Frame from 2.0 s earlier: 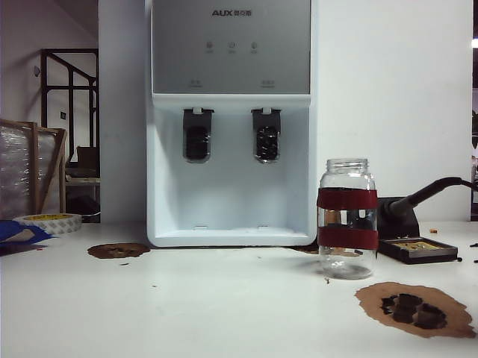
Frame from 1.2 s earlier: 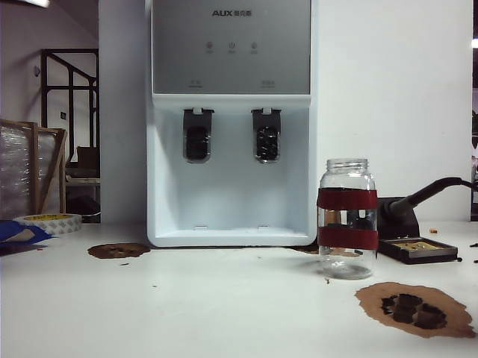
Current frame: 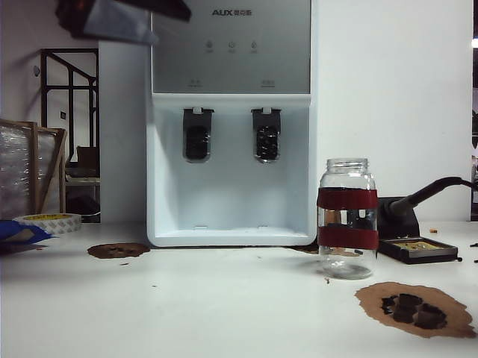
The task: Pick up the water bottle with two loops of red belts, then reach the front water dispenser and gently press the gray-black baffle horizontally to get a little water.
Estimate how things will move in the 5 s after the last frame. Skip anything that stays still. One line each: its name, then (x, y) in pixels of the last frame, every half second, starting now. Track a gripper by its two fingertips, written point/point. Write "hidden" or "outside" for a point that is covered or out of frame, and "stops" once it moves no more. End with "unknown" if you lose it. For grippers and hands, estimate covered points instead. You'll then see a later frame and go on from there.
clear bottle with two red bands: (347, 219) (347, 219) (347, 219) (347, 219) (347, 219) (347, 219) (346, 218) (345, 218) (342, 216) (337, 214) (335, 195)
robot's left gripper: (158, 43)/(189, 20) (166, 52)/(197, 20) (168, 52)/(199, 16) (167, 52)/(198, 17) (168, 52)/(199, 16) (169, 50)/(199, 16) stops
robot's right gripper: outside outside outside (370, 97)/(411, 115) (362, 224)/(404, 232) (353, 216)/(397, 224) (329, 213)/(370, 223) (323, 222)/(364, 230) (316, 224)/(356, 232) (319, 222)/(346, 227) (319, 221)/(345, 227)

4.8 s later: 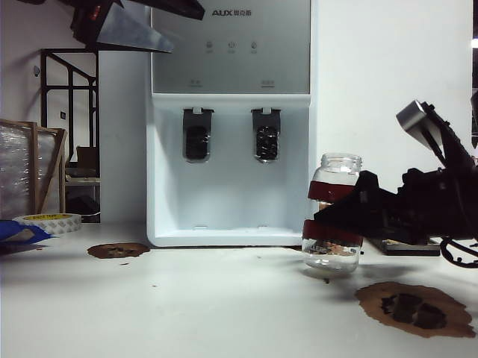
clear bottle with two red bands: (335, 213) (335, 175) (308, 163) (287, 152) (272, 149) (270, 163) (270, 161) (272, 171) (270, 172) (267, 165) (265, 164)
robot's right gripper: (318, 221)/(345, 227) (318, 183)/(344, 190) (289, 177)/(319, 181) (270, 163)/(303, 165) (253, 156)/(286, 158) (253, 163)/(286, 163) (253, 174)/(284, 172) (266, 171)/(296, 170) (256, 182)/(285, 181) (254, 173)/(283, 173) (253, 172)/(281, 171)

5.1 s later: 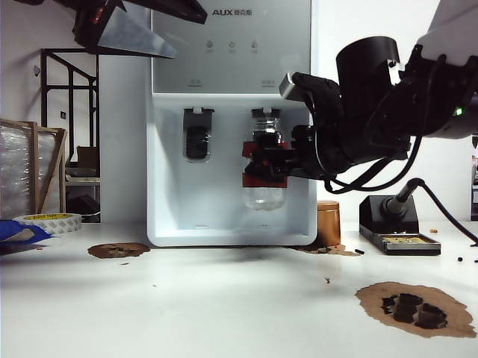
clear bottle with two red bands: (265, 164) (266, 165) (272, 165) (285, 156) (269, 160) (222, 156) (221, 185) (218, 216) (214, 225) (212, 232) (202, 237)
robot's left gripper: (175, 53)/(204, 19) (161, 61)/(191, 33) (155, 62)/(185, 36) (156, 58)/(186, 32) (157, 57)/(187, 32) stops
robot's right gripper: (253, 172)/(281, 171) (252, 172)/(281, 171) (256, 170)/(285, 170) (268, 169)/(298, 169) (252, 167)/(285, 169) (200, 158)/(234, 162) (199, 191)/(232, 189) (195, 221)/(228, 216) (194, 242)/(227, 236) (189, 243)/(222, 237) (186, 261)/(229, 254)

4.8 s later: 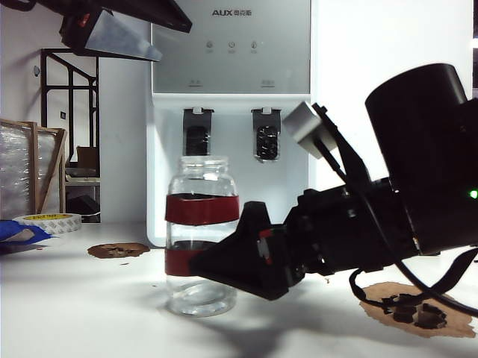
robot's left gripper: (160, 56)/(189, 29) (161, 56)/(189, 29) (148, 63)/(180, 45) (111, 34)/(125, 30) (62, 28)/(64, 28) (12, 34)/(13, 34) outside outside outside (0, 16)/(0, 15) outside
robot's right gripper: (186, 263)/(227, 256) (202, 262)/(246, 253) (277, 173)/(298, 170) (325, 146)/(327, 146) (385, 117)/(385, 117) (417, 106)/(418, 106) (433, 122)/(433, 122) (455, 96)/(455, 96) outside (458, 85)/(458, 85) (455, 89)/(455, 89)

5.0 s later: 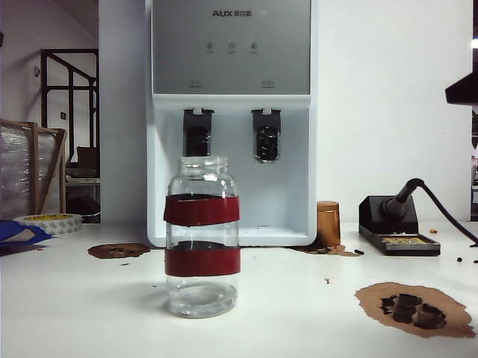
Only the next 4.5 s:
robot's left gripper: outside (2, 26)/(2, 26) outside outside outside outside outside outside outside outside
robot's right gripper: (454, 88)/(454, 89) (452, 87)/(452, 87) (451, 78)/(451, 78) (447, 73)/(448, 73) (429, 31)/(429, 32) (426, 33)/(426, 33) (429, 42)/(429, 42) (429, 43)/(429, 43) (431, 47)/(431, 47) (432, 51)/(432, 51)

